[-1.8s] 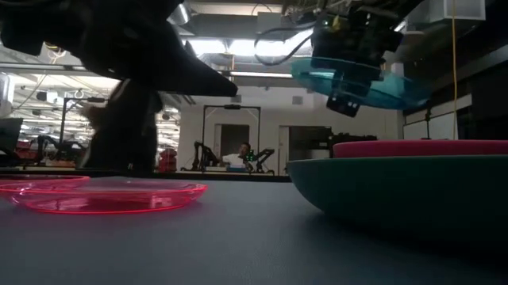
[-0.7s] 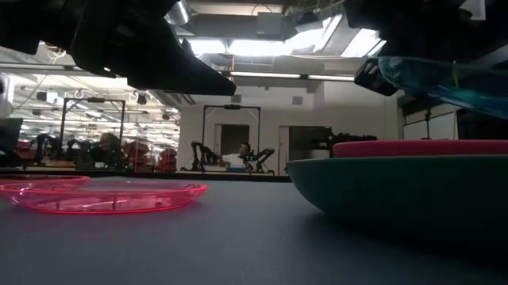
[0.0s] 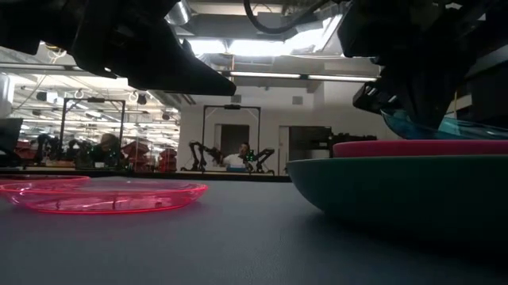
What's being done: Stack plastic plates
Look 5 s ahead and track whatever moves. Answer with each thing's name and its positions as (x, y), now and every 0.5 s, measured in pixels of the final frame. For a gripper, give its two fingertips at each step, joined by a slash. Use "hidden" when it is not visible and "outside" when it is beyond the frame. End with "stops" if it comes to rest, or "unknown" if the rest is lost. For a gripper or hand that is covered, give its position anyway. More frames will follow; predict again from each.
robot's left gripper: (235, 90)/(233, 89) (235, 90)/(233, 89) (235, 90)/(233, 89) (235, 90)/(233, 89) (235, 90)/(233, 89) (239, 94)/(239, 90) (280, 60)/(283, 51) (243, 94)/(248, 83) (149, 148)/(149, 147) (149, 154)/(148, 153) (161, 162)/(158, 162)
robot's right gripper: (427, 131)/(427, 131) (427, 131)/(426, 131) (427, 131)/(426, 131) (437, 125)/(417, 136) (437, 125)/(417, 137) (436, 125)/(417, 136) (433, 96)/(412, 109) (379, 61)/(363, 63) (368, 75)/(352, 75) (368, 80)/(353, 80) (369, 80)/(353, 80)

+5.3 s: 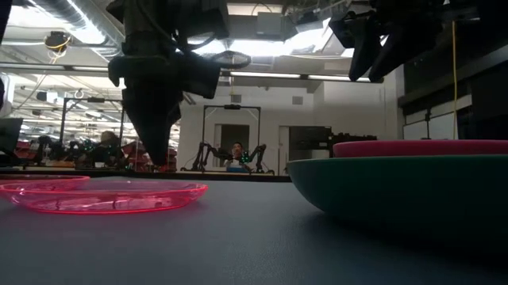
translucent pink plate: (104, 196) (104, 196) (104, 196) (110, 196) (119, 191) (112, 198) (128, 165) (170, 46) (231, 14) (296, 3) (335, 9)
robot's left gripper: (162, 166)/(160, 165) (173, 175)/(170, 174) (169, 187)/(164, 186) (164, 196)/(161, 195) (165, 194)/(165, 194) (159, 188)/(159, 188) (171, 150)/(171, 150) (189, 88)/(188, 88) (252, 30)/(252, 30) (284, 30)/(284, 30) (313, 19)/(313, 18)
robot's right gripper: (369, 80)/(353, 80) (369, 80)/(353, 80) (368, 80)/(353, 79) (368, 80)/(353, 79) (369, 80)/(353, 80) (381, 56)/(364, 57) (394, 43)/(378, 44) (394, 35)/(379, 36) (389, 35)/(374, 36) (384, 30)/(369, 31) (383, 30)/(369, 31)

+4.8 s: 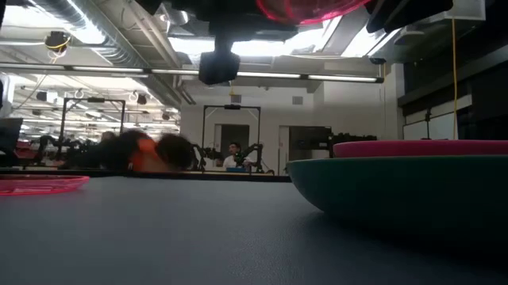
translucent pink plate: (314, 1) (367, 22) (420, 43) (433, 74) (436, 106) (440, 139) hidden hidden hidden hidden hidden
robot's left gripper: (296, 26)/(296, 26) (331, 38)/(331, 38) (352, 84)/(352, 84) (412, 99)/(412, 99) (394, 127)/(396, 124) (387, 135)/(397, 123) (388, 137)/(405, 117) (385, 137)/(400, 117) (359, 99)/(369, 81) (267, 76)/(272, 63) (181, 36)/(180, 22)

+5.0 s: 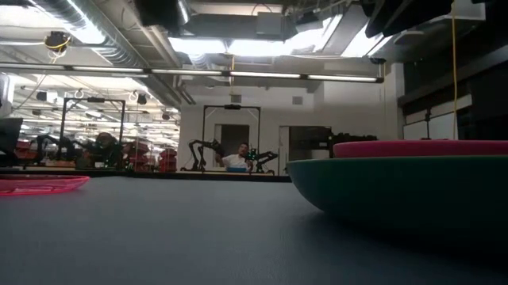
translucent pink plate: (32, 184) (32, 184) (32, 184) (32, 184) (32, 184) (31, 184) (29, 184) (34, 181) (56, 184) (105, 162) (158, 138)
robot's left gripper: (181, 36)/(180, 22) (94, 79)/(88, 74) (53, 145)/(46, 144) (51, 168)/(47, 167) (49, 171)/(45, 171) (21, 189)/(17, 192) (20, 190)/(17, 192) (20, 190)/(19, 191) (52, 186)/(52, 186) (113, 146)/(113, 146) (170, 94)/(170, 94)
robot's right gripper: (382, 35)/(368, 36) (382, 35)/(368, 36) (382, 35)/(368, 36) (382, 35)/(368, 36) (382, 35)/(368, 36) (382, 35)/(368, 36) (382, 35)/(368, 36) (382, 35)/(368, 36) (382, 35)/(368, 36) (382, 35)/(368, 36) (367, 17)/(354, 19)

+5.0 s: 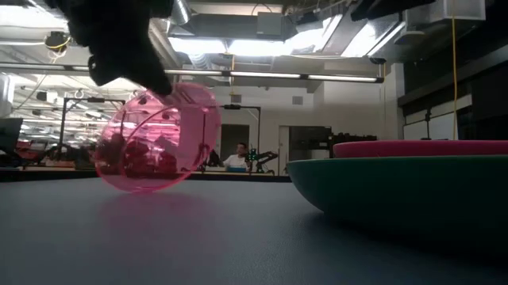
translucent pink plate: (158, 138) (220, 89) (259, 58) (267, 74) (269, 81) (266, 76) (268, 79) (268, 93) stops
robot's left gripper: (170, 94)/(170, 94) (219, 33)/(219, 33) outside outside (263, 64)/(263, 64) (256, 67)/(256, 67) (259, 83)/(259, 83) (256, 88)/(256, 88) stops
robot's right gripper: (367, 17)/(354, 19) (365, 16)/(352, 17) (362, 19)/(350, 19) (343, 1)/(335, 4) (322, 9)/(321, 16) (306, 44)/(308, 52) (294, 57)/(296, 66) (293, 57)/(296, 66) (293, 75)/(297, 83) stops

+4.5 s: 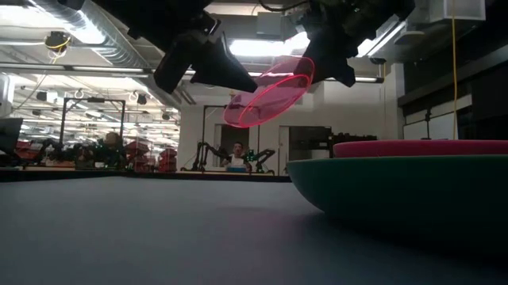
translucent pink plate: (269, 92) (270, 91) (271, 91) (276, 91) (275, 86) (275, 83) (274, 80) (273, 77) (273, 75) (277, 76) (288, 87)
robot's left gripper: (256, 87)/(256, 87) (255, 85)/(255, 85) (255, 85)/(255, 85) (254, 84)/(254, 84) (253, 80)/(253, 80) (251, 79)/(251, 79) (251, 79)/(251, 79) (252, 80)/(252, 80) (253, 80)/(253, 80) (257, 80)/(255, 84) (260, 73)/(258, 77)
robot's right gripper: (296, 76)/(300, 84) (294, 74)/(298, 83) (295, 72)/(299, 81) (309, 79)/(314, 89) (313, 78)/(318, 89) (314, 73)/(320, 85) (315, 76)/(317, 81) (315, 79)/(315, 79) (315, 79)/(315, 79) (315, 79)/(315, 79) (317, 85)/(317, 85)

